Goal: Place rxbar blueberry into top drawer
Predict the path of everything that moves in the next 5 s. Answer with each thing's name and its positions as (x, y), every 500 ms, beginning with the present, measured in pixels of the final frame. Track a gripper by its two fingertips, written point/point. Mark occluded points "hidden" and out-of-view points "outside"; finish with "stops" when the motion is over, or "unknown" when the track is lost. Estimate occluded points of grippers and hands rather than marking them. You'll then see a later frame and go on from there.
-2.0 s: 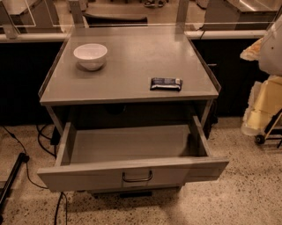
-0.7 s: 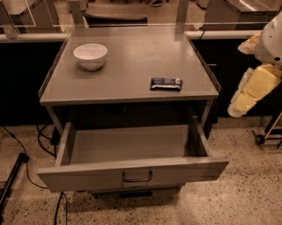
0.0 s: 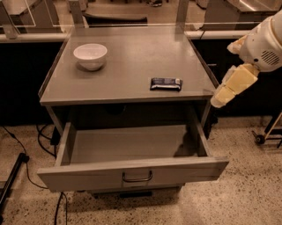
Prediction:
robot gripper with yellow fingers: (215, 104)/(228, 48) (206, 102)/(220, 47) (206, 102)/(221, 47) (202, 97)/(219, 49) (195, 93)/(211, 53) (188, 89)/(200, 57) (180, 86)/(189, 62) (174, 91)/(187, 61) (167, 94)/(178, 66) (164, 93)/(176, 68) (163, 93)/(175, 71)

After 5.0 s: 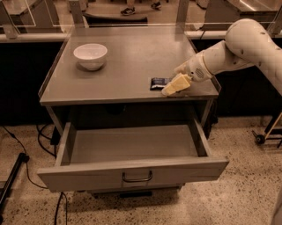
dark blue snack bar: (166, 84) (166, 85) (165, 85) (166, 83) (167, 79) (167, 81) (171, 83) (172, 94) (168, 105) (166, 115) (167, 120)
robot gripper with yellow fingers: (163, 93)/(175, 71) (164, 90)/(171, 75) (164, 90)/(169, 77) (165, 87)/(170, 76) (167, 82)/(171, 72) (167, 84)/(171, 73) (171, 87)/(175, 74) (171, 99)/(175, 84) (166, 112)/(170, 96) (163, 122)/(166, 106) (164, 127)/(167, 111)

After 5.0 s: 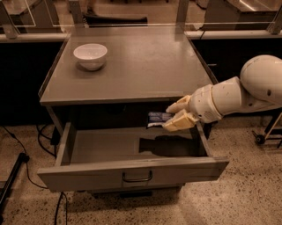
dark blue snack bar: (167, 120) (162, 129) (156, 135) (149, 138) (143, 142) (138, 145) (133, 149) (133, 151) (132, 152) (133, 151) (133, 149)
robot gripper with yellow fingers: (164, 127)/(167, 111) (159, 135)/(163, 119) (153, 141)/(156, 126) (146, 144)/(149, 129) (141, 147)/(143, 132) (136, 150)/(139, 136) (131, 153)/(134, 139) (130, 155)/(133, 141) (130, 157)/(133, 142) (130, 156)/(133, 142) (130, 154)/(133, 139)

